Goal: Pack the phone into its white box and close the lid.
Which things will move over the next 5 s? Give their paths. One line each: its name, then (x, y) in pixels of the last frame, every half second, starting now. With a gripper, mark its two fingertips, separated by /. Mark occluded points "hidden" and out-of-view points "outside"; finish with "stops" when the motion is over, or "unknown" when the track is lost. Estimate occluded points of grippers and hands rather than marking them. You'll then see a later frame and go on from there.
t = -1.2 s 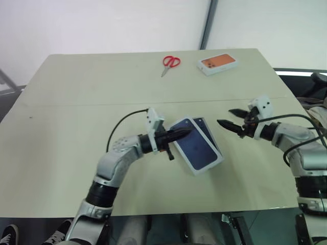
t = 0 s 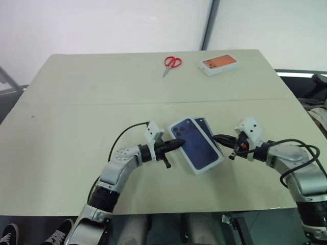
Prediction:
white box lid with blue phone picture: (196, 145) (196, 145) (196, 145) (200, 143) (206, 140) (210, 139) (210, 139) (210, 139) (210, 140) (208, 140) (205, 140)
left gripper: (185, 141)/(184, 140) (187, 143)/(185, 142) (177, 150)/(175, 149) (182, 146)/(181, 145) (189, 141)/(187, 140) (192, 138)/(190, 137) (190, 136)/(188, 135) (190, 131)/(189, 130) (197, 126)/(196, 125) (191, 135)/(188, 131) (177, 132)/(169, 124)
right gripper: (212, 137)/(214, 136) (211, 137)/(213, 136) (211, 135)/(213, 134) (214, 134)/(216, 133) (219, 133)/(221, 132) (223, 136)/(224, 135) (223, 139)/(225, 138) (225, 135)/(227, 134) (225, 128)/(227, 127) (220, 139)/(224, 135) (223, 130)/(231, 122)

